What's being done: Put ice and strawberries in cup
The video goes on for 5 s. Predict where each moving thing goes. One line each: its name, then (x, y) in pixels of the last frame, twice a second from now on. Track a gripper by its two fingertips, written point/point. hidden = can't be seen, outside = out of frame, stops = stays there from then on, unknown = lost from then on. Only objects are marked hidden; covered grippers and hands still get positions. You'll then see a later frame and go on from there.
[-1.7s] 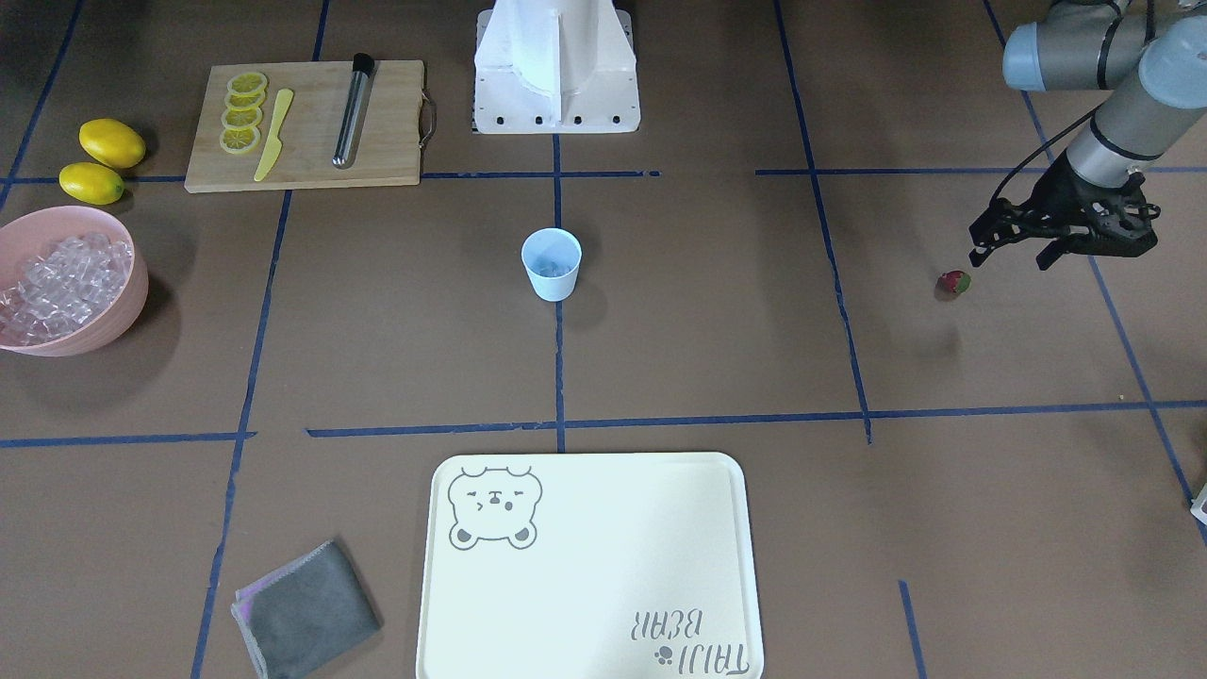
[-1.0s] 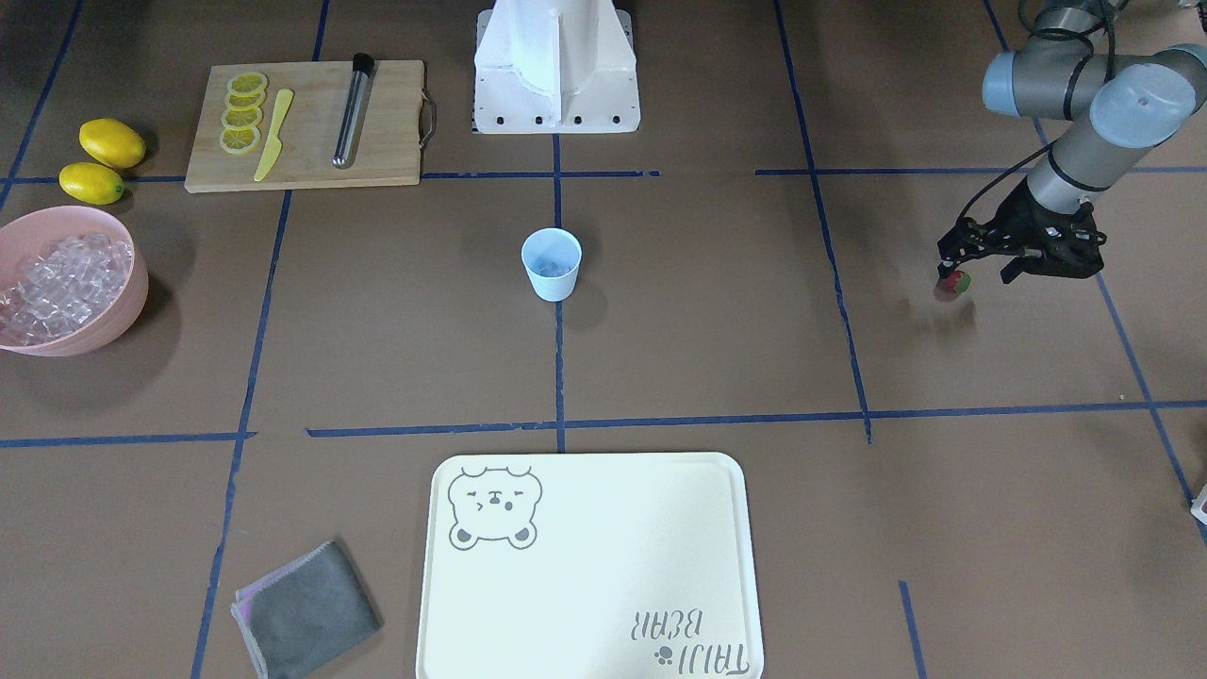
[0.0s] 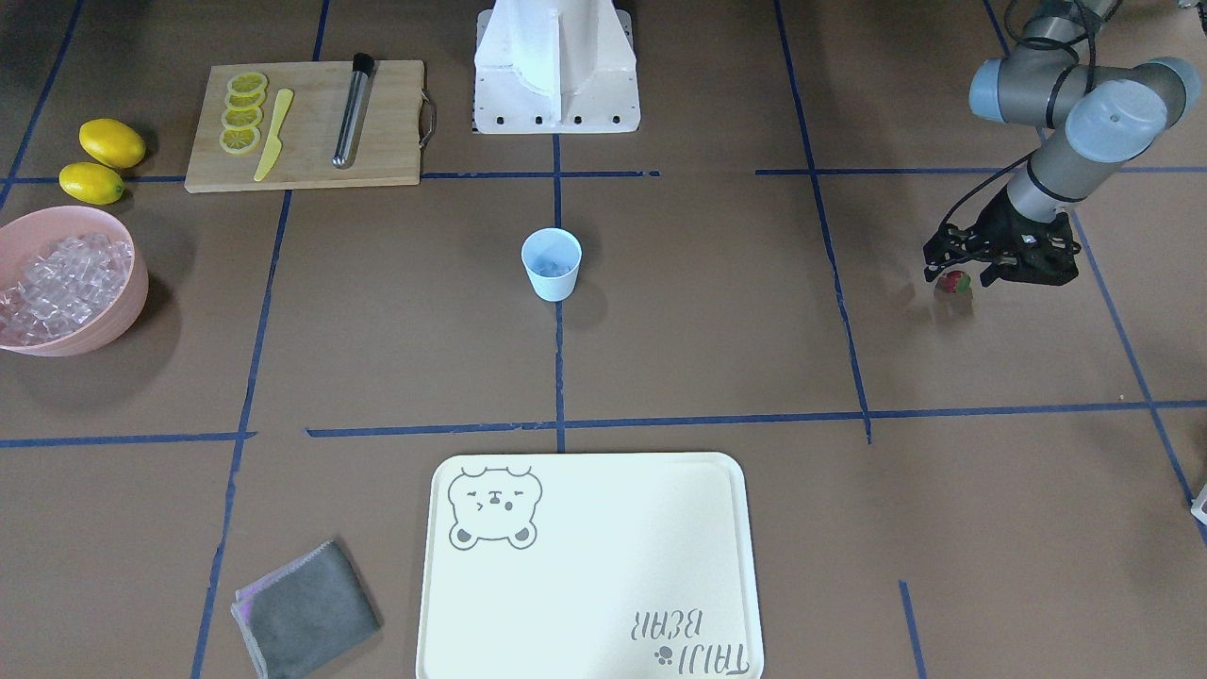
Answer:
red strawberry: (952, 283) (955, 282) (951, 253) (943, 205) (915, 166) (806, 193) (697, 219) (590, 245) (554, 247) (552, 254) (553, 262)
robot's left gripper: (984, 282)/(929, 277) (965, 282)/(945, 280) (961, 277)/(942, 274) (964, 230)/(941, 227) (931, 167)/(905, 165) (818, 183)/(792, 183) (695, 222)/(670, 224) (602, 245)/(578, 248) (564, 249)/(541, 251) (580, 242)/(521, 247) (651, 232)/(583, 229)

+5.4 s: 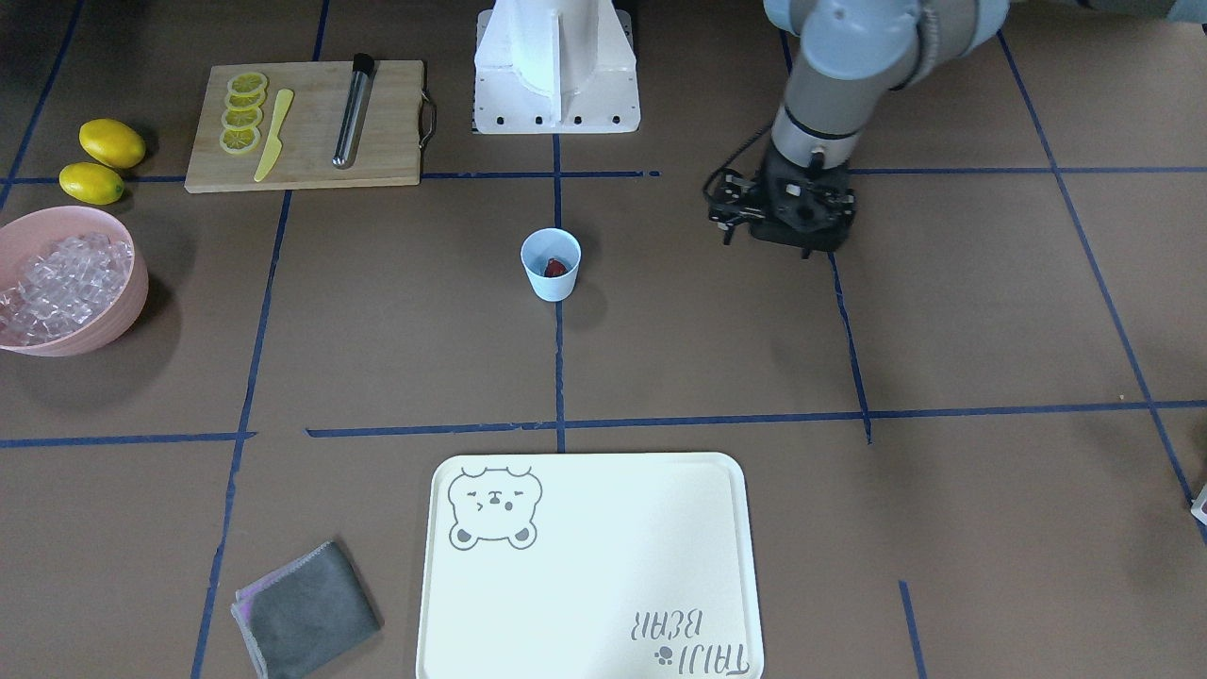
robot's left gripper: (800, 255)/(729, 241) (1019, 276)/(942, 257) outside/(1141, 249) outside outside outside outside outside stops

